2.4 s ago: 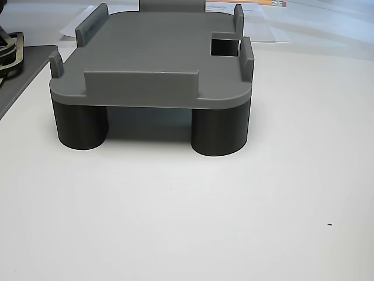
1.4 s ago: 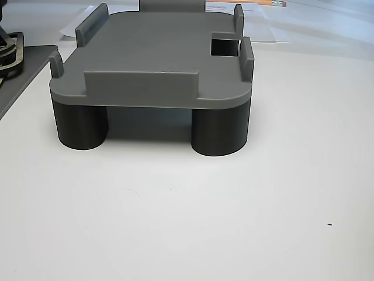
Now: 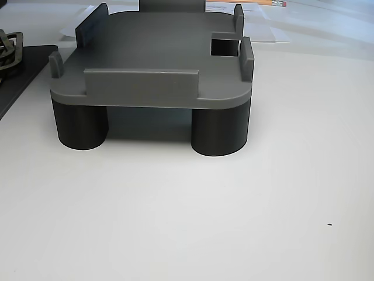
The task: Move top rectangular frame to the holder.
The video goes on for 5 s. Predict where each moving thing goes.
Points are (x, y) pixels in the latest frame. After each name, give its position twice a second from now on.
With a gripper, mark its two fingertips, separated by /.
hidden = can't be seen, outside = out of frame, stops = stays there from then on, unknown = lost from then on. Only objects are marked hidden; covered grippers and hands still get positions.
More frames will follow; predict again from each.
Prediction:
black rectangular frame with tan adhesive backing: hidden hidden (179, 6) (173, 12) (166, 20) (160, 28) (161, 28) (160, 36) (158, 43) stops
black robot gripper: outside outside (93, 36)/(104, 35) (87, 40)/(98, 39) (79, 46)/(90, 45) (71, 52)/(82, 50) (73, 52)/(84, 50) (57, 48)/(88, 48) (44, 45)/(91, 46) outside outside

